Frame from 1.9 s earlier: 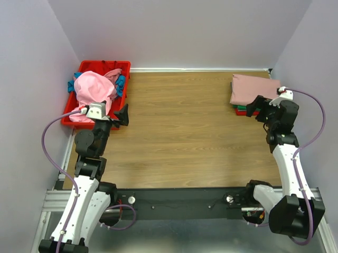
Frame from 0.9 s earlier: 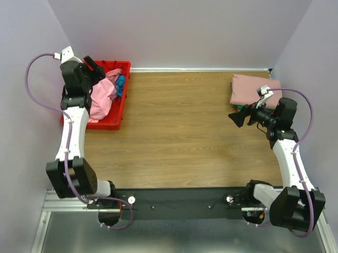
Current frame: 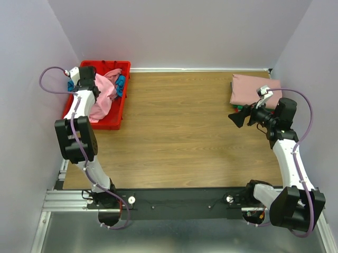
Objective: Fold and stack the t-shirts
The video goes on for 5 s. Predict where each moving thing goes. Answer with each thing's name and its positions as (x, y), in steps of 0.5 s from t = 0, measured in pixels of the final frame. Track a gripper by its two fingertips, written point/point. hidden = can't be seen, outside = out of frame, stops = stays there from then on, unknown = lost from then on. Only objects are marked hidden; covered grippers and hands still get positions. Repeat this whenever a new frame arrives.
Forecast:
light pink t-shirt: (94, 96) (113, 86) (132, 76) (163, 100) (175, 126) (176, 135) stops
robot's left gripper: (90, 98)/(90, 98) (85, 66)/(85, 66) (114, 34)/(114, 34) (162, 62)/(162, 62) (175, 113)/(176, 114) (151, 120)/(164, 122) (142, 124)/(156, 125) (143, 131)/(156, 131) (145, 139)/(158, 137) (150, 135)/(161, 134) (154, 124)/(155, 124)
robot's right gripper: (230, 115)/(242, 108) (230, 115)/(242, 109) (231, 115)/(244, 108) (232, 114)/(245, 108) (232, 114)/(245, 108) (231, 116)/(243, 110) (227, 120)/(237, 113) (206, 122)/(211, 117) (189, 136)/(192, 134) (188, 134)/(188, 133) (189, 131)/(189, 131)

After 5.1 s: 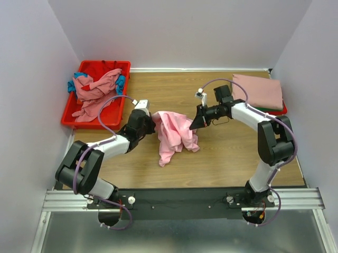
light pink t-shirt: (175, 133) (172, 122) (176, 113) (180, 111) (176, 99) (172, 90) (184, 136) (187, 151) stops
robot's left gripper: (154, 124)/(154, 124) (148, 103)/(148, 103) (141, 96)/(141, 96) (149, 105)/(149, 105) (150, 90)/(150, 90) (145, 77)/(145, 77) (156, 149)/(162, 154) (156, 136)/(166, 138) (163, 147)/(172, 147) (168, 148)/(177, 149) (168, 155)/(168, 155)
robot's right gripper: (190, 128)/(190, 128) (200, 99)/(200, 99) (220, 82)/(220, 82) (225, 84)/(225, 84) (219, 80)/(219, 80) (226, 72)/(226, 72) (234, 153)/(240, 139) (217, 147)/(223, 137) (215, 137)/(224, 131) (213, 128)/(218, 125) (217, 125)/(217, 125)

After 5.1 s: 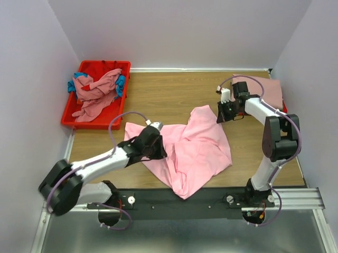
light pink t-shirt: (186, 151) (189, 140) (180, 148) (180, 148) (180, 148) (180, 149) (182, 150) (183, 150) (183, 150) (184, 150) (189, 150)
robot's left gripper: (167, 155)/(167, 155) (155, 158)/(155, 158) (149, 171)/(154, 169) (152, 150)/(161, 149) (149, 120)/(163, 122) (144, 122)/(158, 125) (143, 123)/(157, 127) (143, 122)/(157, 126) (140, 120)/(154, 124) stops
robot's right gripper: (217, 122)/(217, 122) (222, 100)/(222, 100) (219, 103)/(229, 97) (196, 134)/(198, 125) (196, 135)/(197, 130) (208, 134)/(208, 134) (246, 162)/(246, 154) (226, 135)/(234, 127) (226, 130)/(233, 126) (234, 145)/(236, 144) (257, 148)/(257, 148)

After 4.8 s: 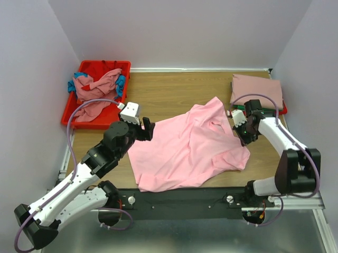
light pink t-shirt: (185, 150) (195, 150) (199, 150) (199, 150) (198, 150) (196, 151) (193, 152) (191, 153) (190, 154) (190, 153) (192, 149)
robot's right gripper: (243, 145)/(243, 145) (256, 159)/(266, 152) (222, 100)/(230, 97) (212, 97)/(219, 95) (212, 106)/(212, 106) (199, 103)/(199, 103) (210, 140)/(212, 134) (214, 134)/(218, 130) (216, 139)/(221, 135) (218, 136)/(218, 136) (213, 101)/(213, 101)

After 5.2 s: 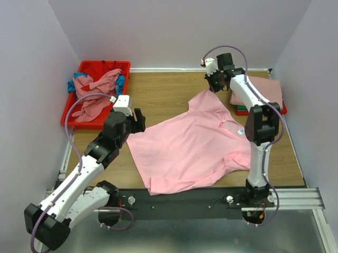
light pink t-shirt: (192, 147) (196, 134) (196, 135) (196, 135) (197, 135) (198, 136) (198, 136) (198, 136) (197, 136) stops
robot's left gripper: (131, 117)/(145, 117) (130, 120)/(141, 118) (132, 116)/(142, 115) (131, 120)/(138, 120) (139, 121)/(139, 121) (144, 135)/(150, 134) (138, 130)/(145, 129) (138, 126)/(145, 127) (141, 129)/(145, 130) (143, 129)/(143, 129) (145, 120)/(145, 120)
robot's right gripper: (211, 90)/(211, 90) (211, 76)/(211, 76) (209, 82)/(209, 82) (209, 86)/(209, 86) (212, 88)/(212, 88) (216, 90)/(216, 90) (216, 90)/(216, 90) (215, 90)/(215, 90) (215, 90)/(215, 90) (215, 90)/(215, 90) (216, 87)/(216, 87)

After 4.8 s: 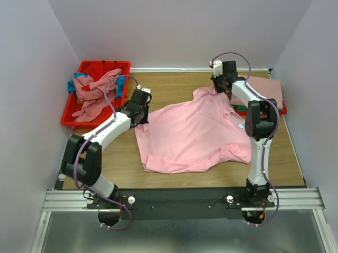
robot's left gripper: (143, 120)/(143, 120) (146, 127)/(146, 127) (145, 128)/(145, 128) (144, 117)/(144, 117) (146, 127)/(146, 127) (144, 127)/(145, 127) stops

